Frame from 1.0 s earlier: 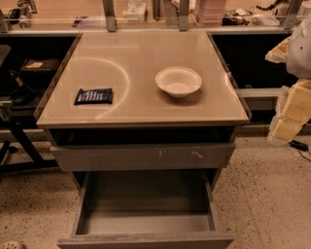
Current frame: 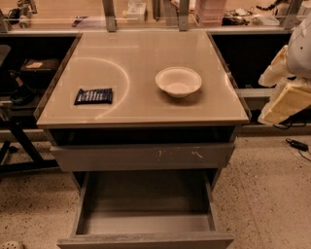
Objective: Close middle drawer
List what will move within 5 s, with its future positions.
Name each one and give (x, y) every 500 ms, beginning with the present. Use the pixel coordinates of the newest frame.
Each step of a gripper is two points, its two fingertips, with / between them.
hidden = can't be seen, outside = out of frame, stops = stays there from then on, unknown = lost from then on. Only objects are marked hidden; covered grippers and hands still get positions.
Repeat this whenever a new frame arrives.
robot gripper: (259, 83)/(261, 122) (260, 93)/(262, 103) (265, 87)/(267, 92) (280, 112)/(282, 119) (281, 161)/(283, 168) (275, 173)/(278, 180) (266, 191)/(268, 199) (250, 223)/(252, 230) (243, 238)/(245, 245) (235, 244)/(237, 247) (219, 247)/(222, 247)

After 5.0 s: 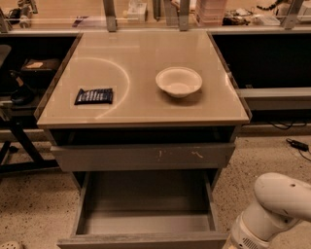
gray wooden drawer: (146, 211) (146, 211) (146, 211) (146, 211) (146, 211) (146, 206) (146, 200) (146, 195) (146, 189) (146, 185) (146, 181)
robot gripper: (219, 247)/(222, 247) (218, 247)/(220, 247) (216, 247)/(218, 247) (215, 247)/(217, 247) (214, 247)/(216, 247) (213, 240)/(215, 245) (212, 229)/(215, 233) (211, 222)/(214, 226) (210, 214)/(213, 218) (208, 206)/(211, 211) (207, 199)/(209, 203)

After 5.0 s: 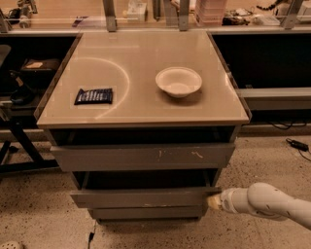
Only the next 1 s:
robot gripper: (207, 199)/(209, 203) (204, 192)/(207, 197) (203, 189)/(205, 193)

